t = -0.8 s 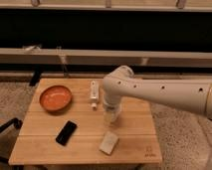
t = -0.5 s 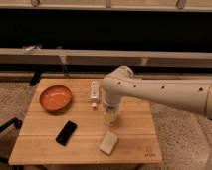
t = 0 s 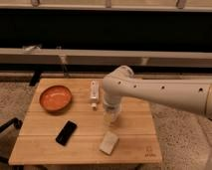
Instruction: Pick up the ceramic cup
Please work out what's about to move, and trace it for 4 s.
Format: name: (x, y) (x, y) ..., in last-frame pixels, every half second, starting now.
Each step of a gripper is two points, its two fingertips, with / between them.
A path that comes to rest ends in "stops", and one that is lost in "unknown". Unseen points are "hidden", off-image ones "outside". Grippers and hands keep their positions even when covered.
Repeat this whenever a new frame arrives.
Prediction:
robot's right gripper: (104, 125)/(104, 103) (104, 125)/(104, 103) (104, 125)/(104, 103) (105, 126)/(105, 103) (107, 128)/(108, 106) (107, 131)/(109, 109) (107, 126)/(108, 114) (108, 118)/(108, 117) (110, 113)/(110, 112)

